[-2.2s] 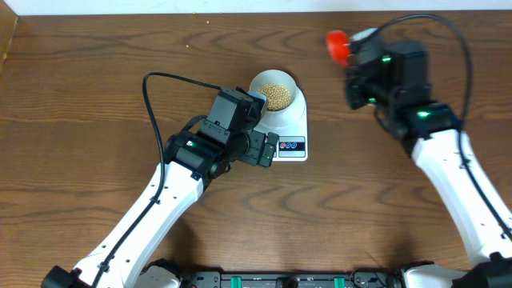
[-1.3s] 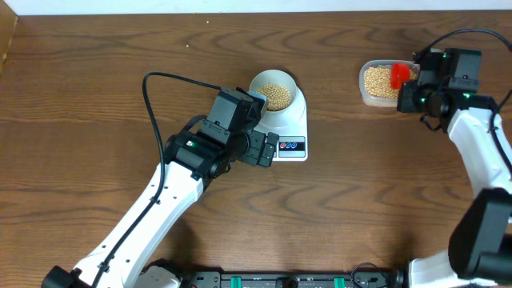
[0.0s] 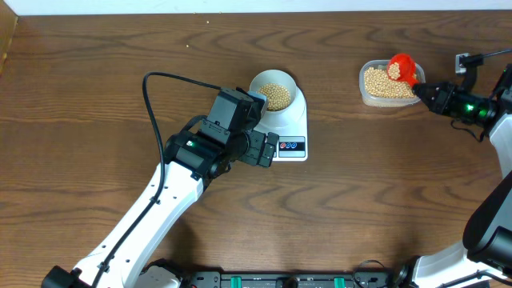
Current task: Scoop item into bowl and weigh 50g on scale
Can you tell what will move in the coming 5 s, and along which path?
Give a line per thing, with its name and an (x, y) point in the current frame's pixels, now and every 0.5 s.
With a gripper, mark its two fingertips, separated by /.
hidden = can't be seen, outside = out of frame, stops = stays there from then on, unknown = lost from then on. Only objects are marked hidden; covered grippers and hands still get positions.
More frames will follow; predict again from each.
red plastic scoop: (404, 71) (362, 66) (312, 70) (287, 77) (279, 80) (277, 80) stops
robot's right gripper: (415, 87)/(415, 87) (375, 82)/(375, 82) (323, 83)/(323, 83) (298, 91)/(298, 91) (292, 92)/(292, 92) stops

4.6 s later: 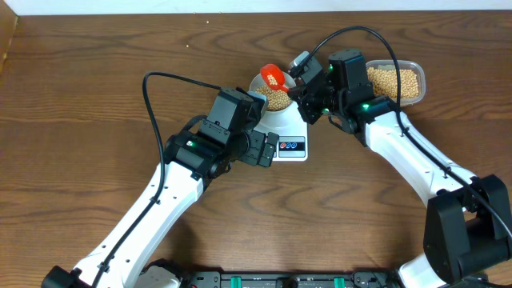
red plastic scoop: (275, 79) (275, 79) (274, 78) (274, 78) (273, 76) (272, 75) (289, 63) (331, 59) (373, 60) (397, 68) (402, 78)
robot's right gripper: (290, 93)/(290, 93) (290, 92)/(290, 92) (290, 92)/(290, 92) (290, 91)/(290, 91) (289, 90)/(289, 90) (289, 88)/(289, 88) (302, 77)/(302, 77) (344, 69)/(344, 69) (384, 76)/(384, 76) (404, 82)/(404, 82) (402, 94)/(402, 94)

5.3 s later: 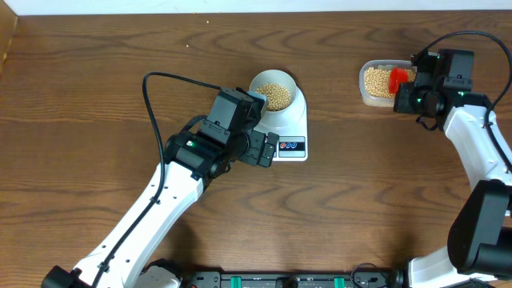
red plastic scoop: (400, 82) (392, 82) (385, 82) (384, 80) (390, 76) (370, 68) (323, 69) (300, 73) (288, 76) (284, 77) (279, 80)
robot's right gripper: (401, 94)/(401, 94) (394, 94)/(394, 94) (387, 95)/(387, 95) (389, 91)/(389, 91) (400, 88)/(400, 88) (384, 81)/(384, 81) (333, 85)/(333, 85) (311, 87)/(311, 87) (300, 91)/(300, 91) (297, 92)/(297, 92) (293, 94)/(293, 94)

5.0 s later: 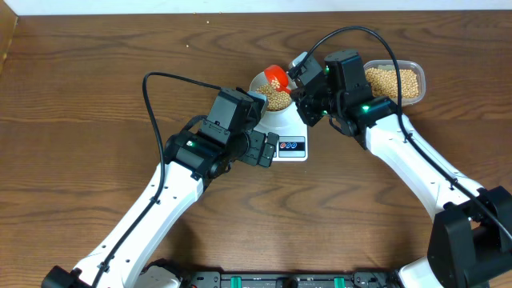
red plastic scoop: (279, 80) (280, 79) (288, 76) (288, 75) (326, 64) (390, 61) (410, 70) hidden (430, 64) (408, 73) (395, 80)
robot's right gripper: (293, 94)/(293, 94) (294, 94)/(294, 94) (301, 90)/(301, 90) (299, 90)/(299, 90) (340, 76)/(340, 76) (406, 82)/(406, 82) (413, 84)/(413, 84) (420, 84)/(420, 84) (433, 76)/(433, 76) (401, 86)/(403, 87) (374, 82)/(397, 106)

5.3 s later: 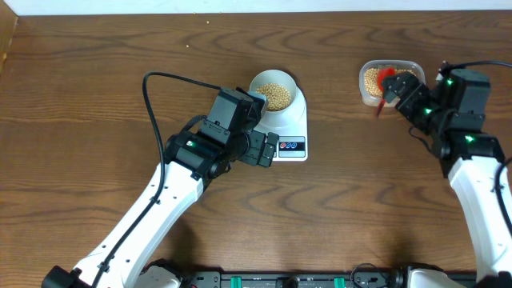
robot's left gripper: (239, 127)/(275, 142) (239, 127)/(275, 142) (239, 127)/(275, 142) (239, 127)/(275, 142) (239, 127)/(275, 142) (239, 127)/(275, 142) (239, 127)/(275, 142) (240, 129)/(273, 143) (234, 129)/(271, 144) (172, 134)/(214, 141) (149, 155)/(192, 157)
robot's right gripper: (386, 80)/(412, 103) (376, 95)/(405, 110) (374, 152)/(409, 155) (401, 156)/(450, 157) (388, 162)/(436, 158) (380, 166)/(426, 160) stops

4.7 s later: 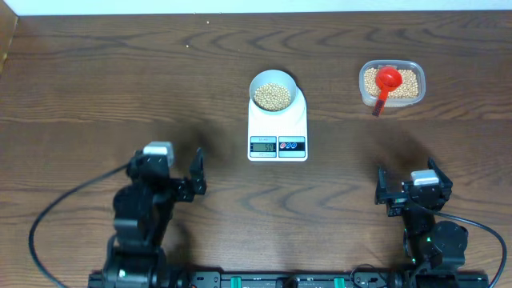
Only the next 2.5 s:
robot's left gripper: (158, 147)/(200, 151) (151, 156)/(193, 160) stops

